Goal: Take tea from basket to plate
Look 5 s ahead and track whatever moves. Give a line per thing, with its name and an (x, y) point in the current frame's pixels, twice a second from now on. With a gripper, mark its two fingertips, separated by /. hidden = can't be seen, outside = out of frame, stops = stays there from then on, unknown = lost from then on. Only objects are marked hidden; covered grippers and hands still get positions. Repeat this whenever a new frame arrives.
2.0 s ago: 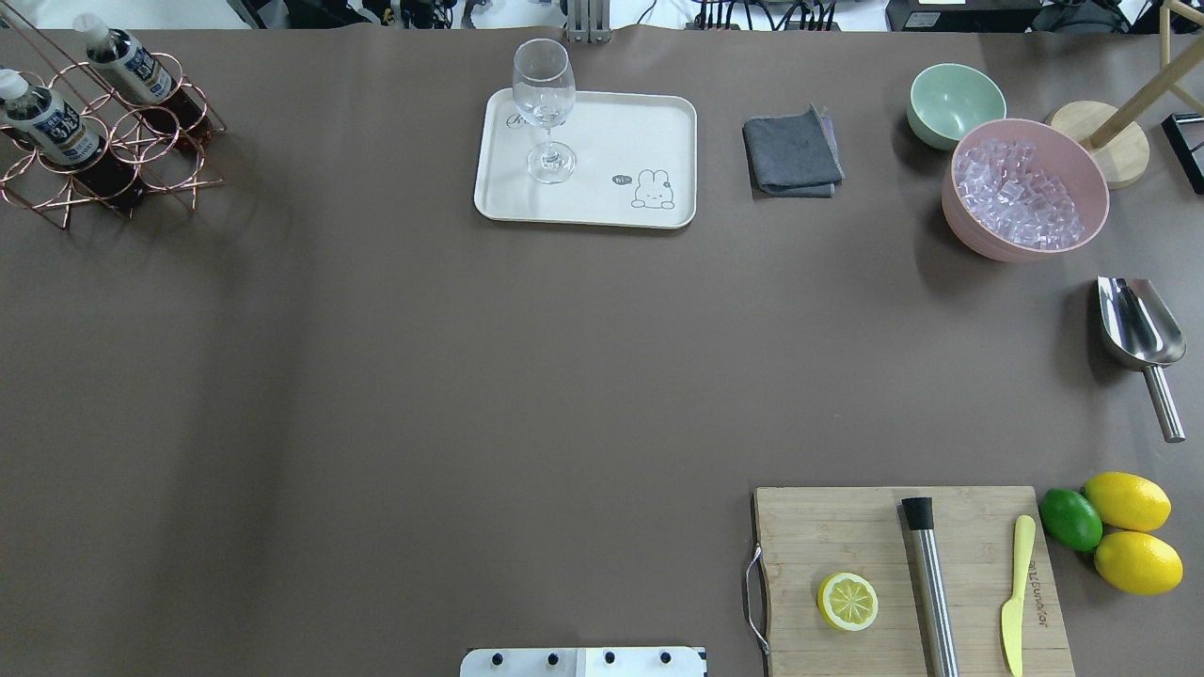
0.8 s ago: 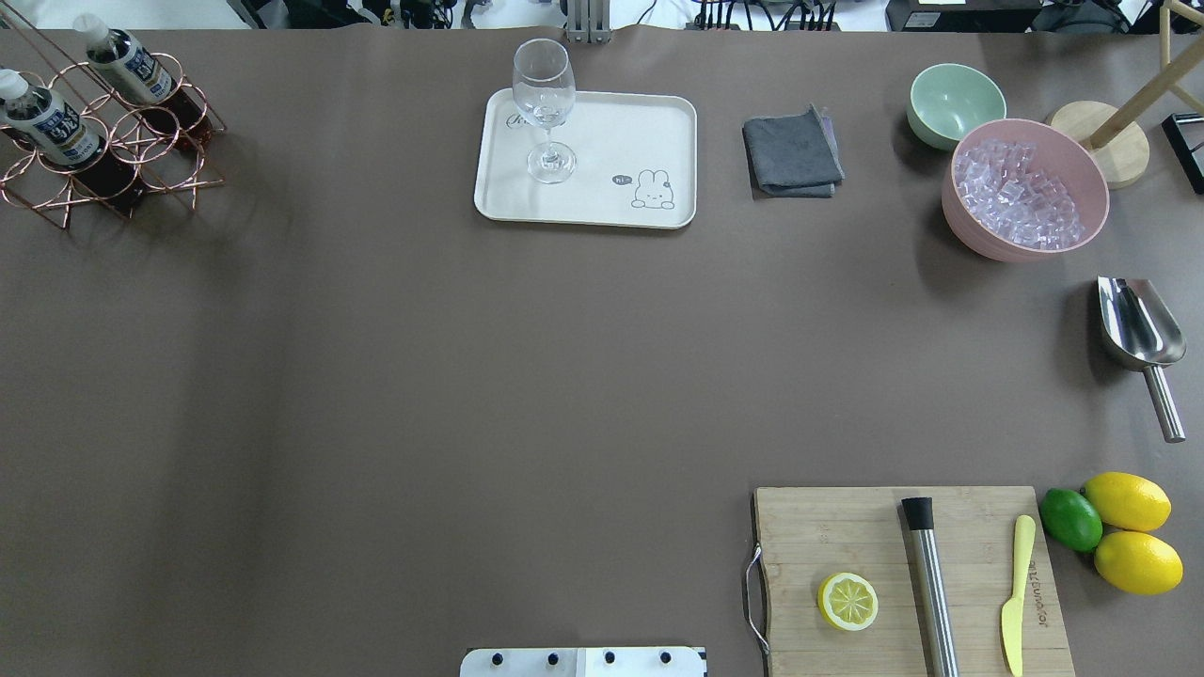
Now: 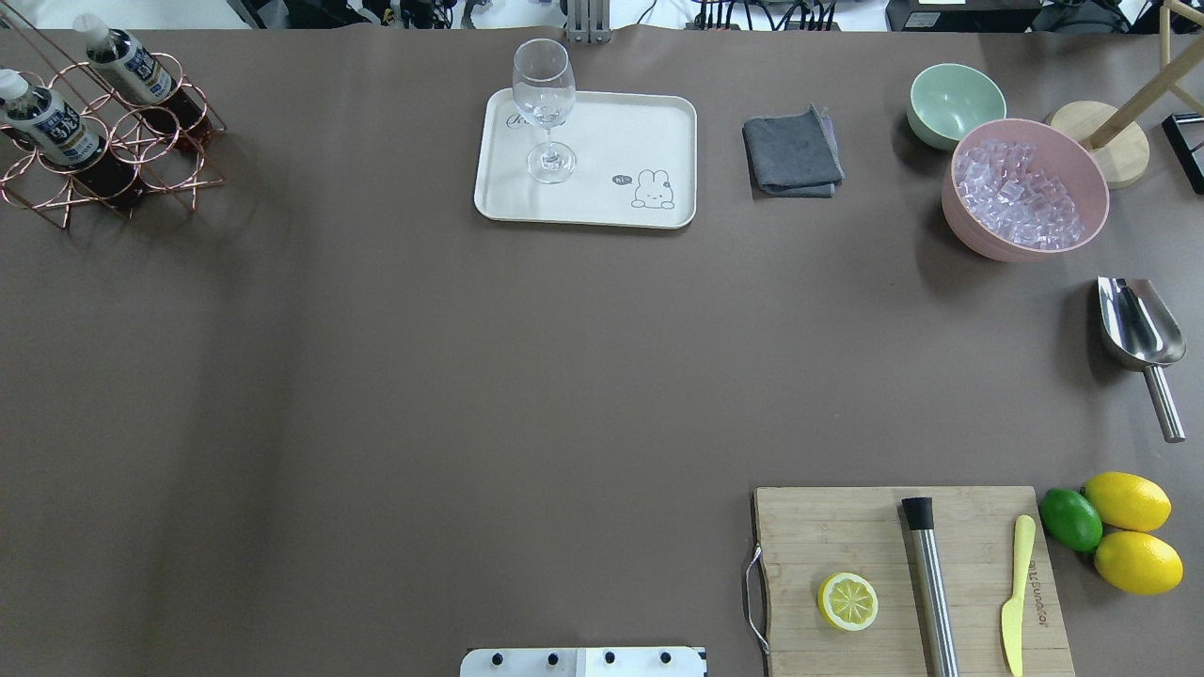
robot's right gripper: outside outside outside outside (1098, 220)/(1139, 181) (991, 239)/(1016, 185) (905, 259)/(917, 191) (874, 248)/(885, 172) (785, 279)/(798, 194) (763, 302)/(774, 216) (765, 305)/(776, 220)

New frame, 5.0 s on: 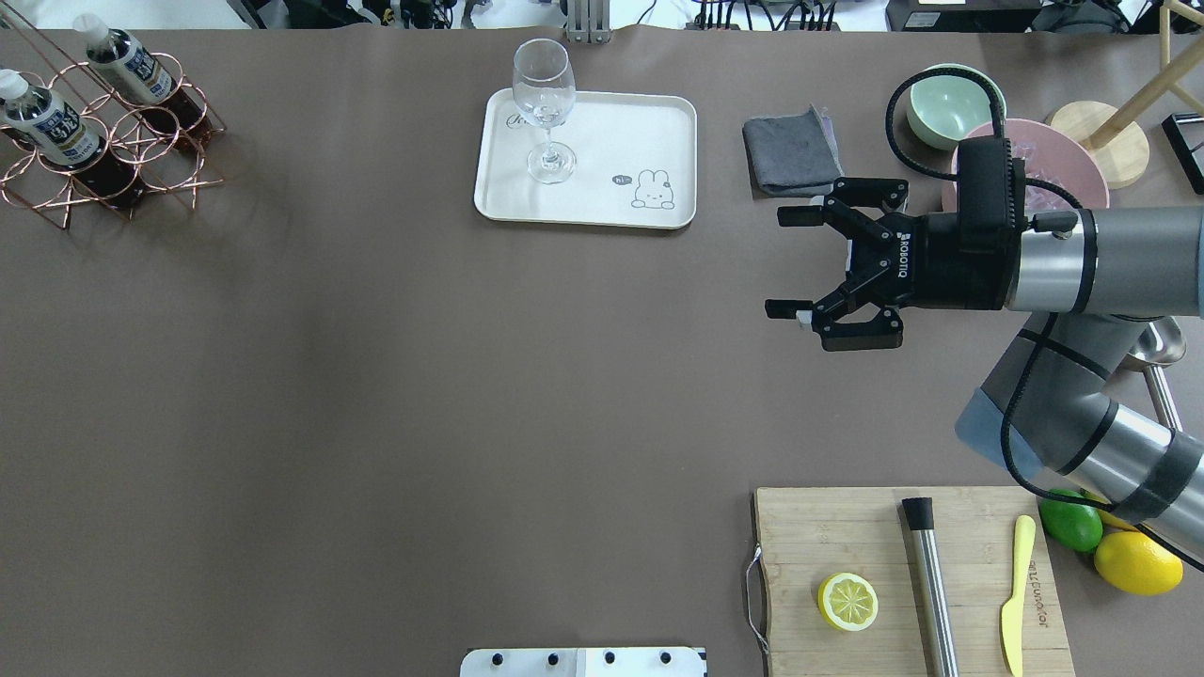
copper wire basket: (98, 135) (98, 135) (73, 133) (118, 168) (309, 284) (512, 326) (585, 359) (597, 348) (600, 363) stops
tea bottle with white cap: (143, 83) (143, 83) (117, 75) (169, 104) (379, 221) (583, 266) (652, 300) (663, 294) (675, 312) stops
tea bottle with white cap: (70, 141) (70, 141) (45, 144) (94, 182) (298, 302) (506, 355) (577, 384) (587, 375) (587, 390) stops
tea bottle with white cap: hidden hidden hidden hidden (275, 275) (417, 282) (489, 327) hidden hidden hidden hidden
robot's left gripper: outside outside outside outside (207, 155)/(205, 130) (470, 242)/(468, 217) (563, 257)/(560, 233) (581, 289)/(579, 265) (590, 302)/(588, 278) stops
robot's right gripper: (765, 305)/(776, 220) (765, 305)/(776, 221) (765, 306)/(776, 221) (765, 306)/(776, 221) (766, 307)/(777, 222) (766, 309)/(778, 225) (771, 313)/(781, 229) (766, 320)/(777, 239) (741, 331)/(754, 251) (714, 347)/(731, 264) (684, 328)/(701, 246)

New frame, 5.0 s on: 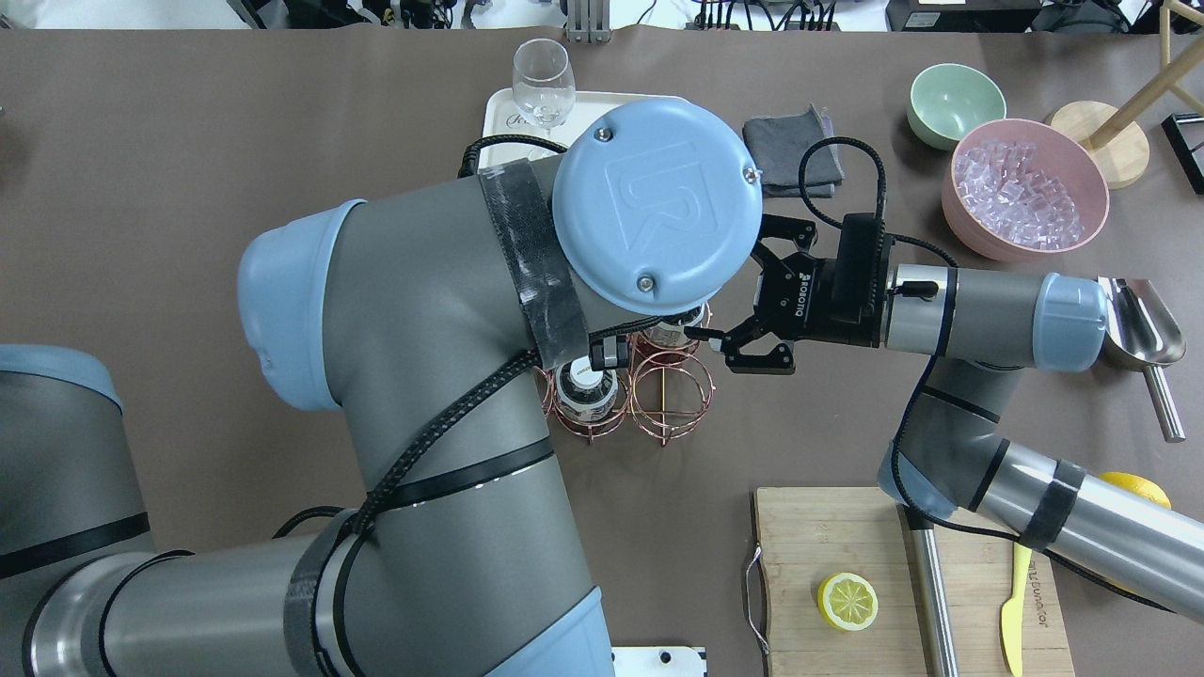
copper wire basket: (600, 365) (600, 365) (600, 365) (598, 365) (597, 365) (582, 360) (562, 353) (489, 323) (280, 233) (111, 132) (48, 102)
tea bottle with white cap: (675, 312) (671, 310) (668, 307) (672, 296) (676, 285) (697, 212) (726, 112) (736, 42) (698, 50) (665, 88) (650, 113)
tea bottle with white cap: (587, 391) (585, 391) (585, 391) (583, 389) (582, 388) (568, 387) (548, 386) (473, 359) (254, 262) (76, 146) (24, 115)
tea bottle with white cap: hidden hidden hidden hidden hidden hidden hidden (394, 285) (180, 194) hidden hidden
robot's left gripper: (591, 307)/(589, 283) (588, 306)/(586, 282) (584, 306)/(582, 282) (582, 306)/(580, 283) (577, 302)/(575, 278) (572, 303)/(570, 279) (551, 297)/(549, 274) (435, 253)/(433, 227) (155, 138)/(153, 112) outside outside
robot's right gripper: (686, 329)/(703, 247) (663, 308)/(681, 229) (652, 296)/(668, 232) (657, 283)/(664, 254) (660, 260)/(668, 228) (688, 130)/(700, 96) (734, 21)/outside outside outside (651, 17)/(672, 1) (636, 60)/(656, 44)

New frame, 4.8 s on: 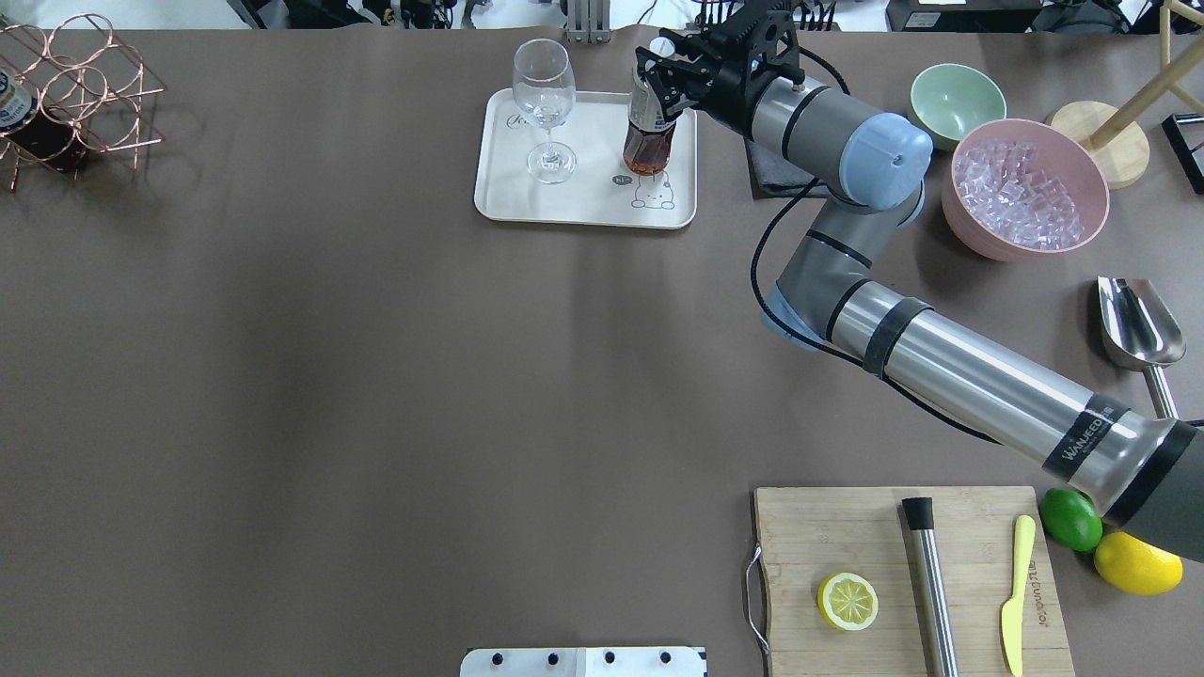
robot's right gripper: (638, 51)/(658, 35) (633, 67)/(653, 51) (632, 61)/(654, 43) (617, 72)/(673, 28) (645, 65)/(697, 16) (746, 66)/(794, 21) (834, 105)/(885, 81) (944, 149)/(994, 139) (1055, 214)/(1110, 215) (1164, 274)/outside outside

